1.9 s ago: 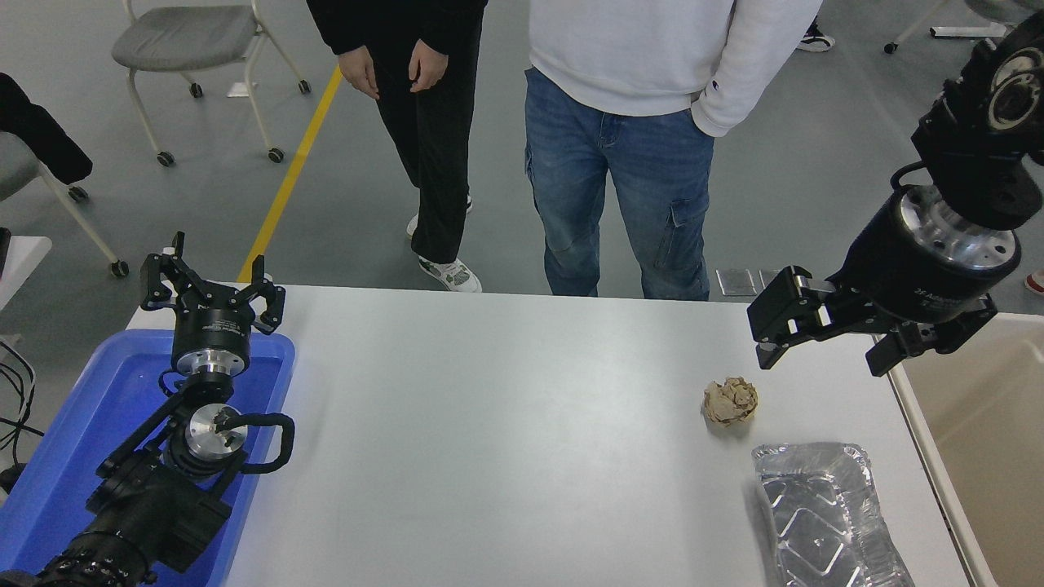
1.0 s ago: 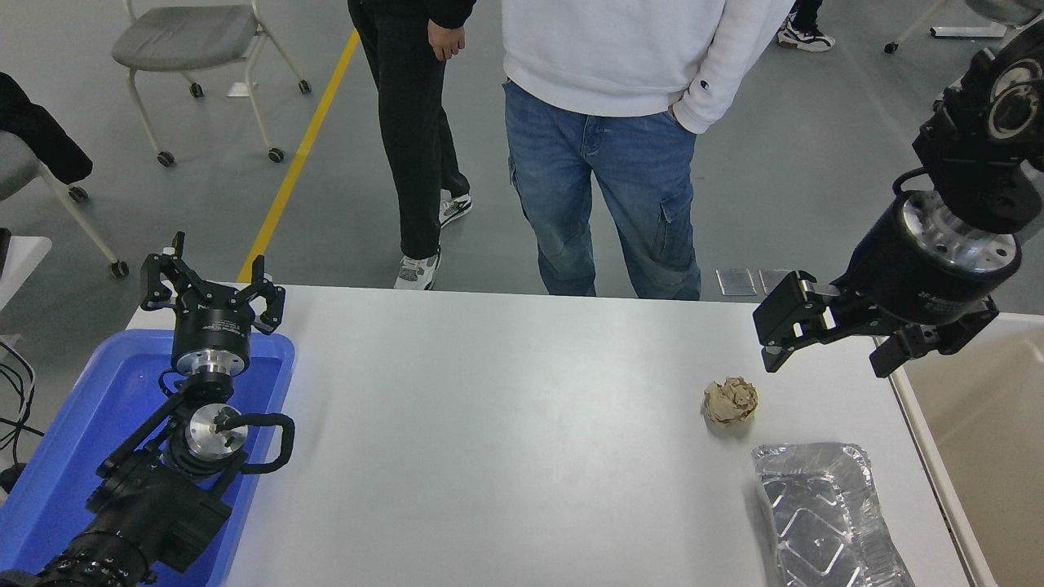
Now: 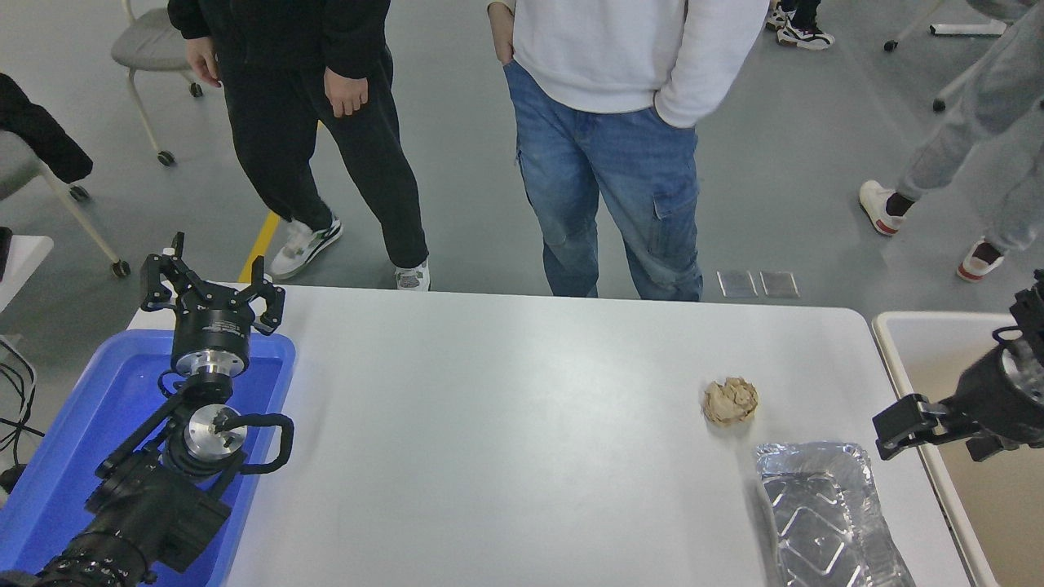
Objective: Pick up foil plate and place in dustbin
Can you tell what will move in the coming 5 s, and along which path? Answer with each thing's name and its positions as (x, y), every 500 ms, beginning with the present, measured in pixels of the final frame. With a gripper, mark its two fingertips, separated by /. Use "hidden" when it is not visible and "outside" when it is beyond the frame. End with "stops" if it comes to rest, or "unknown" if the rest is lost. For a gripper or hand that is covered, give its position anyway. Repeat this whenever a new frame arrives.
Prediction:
silver foil plate: (832, 523) (832, 523) (832, 523) (832, 523) (837, 523) (850, 528) (879, 509) (941, 406) (983, 329) (1034, 247) hidden
robot's right gripper: (888, 447)/(974, 451) (887, 501)/(967, 504) (871, 520)/(947, 522) (867, 527)/(923, 528) (887, 529)/(887, 529) (887, 529)/(887, 529) (922, 485)/(922, 485) (993, 377)/(993, 377) outside outside outside

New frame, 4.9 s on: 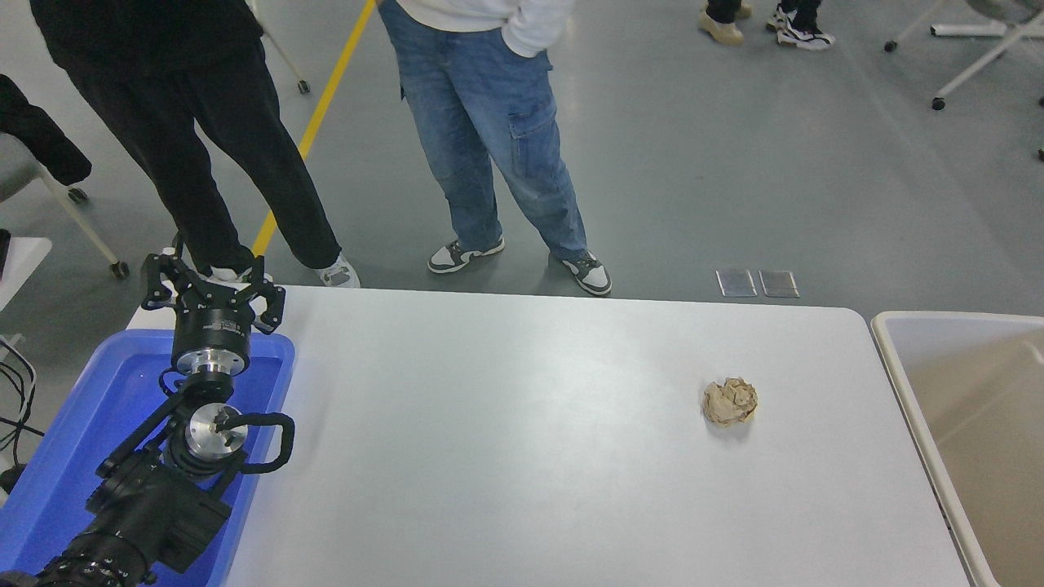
silver foil plate: hidden hidden (1042, 404) (1021, 438) hidden hidden hidden hidden hidden hidden hidden
robot's right gripper: outside outside outside outside outside outside outside outside (986, 144)/outside (839, 158)/(914, 185) (746, 229)/(826, 234)

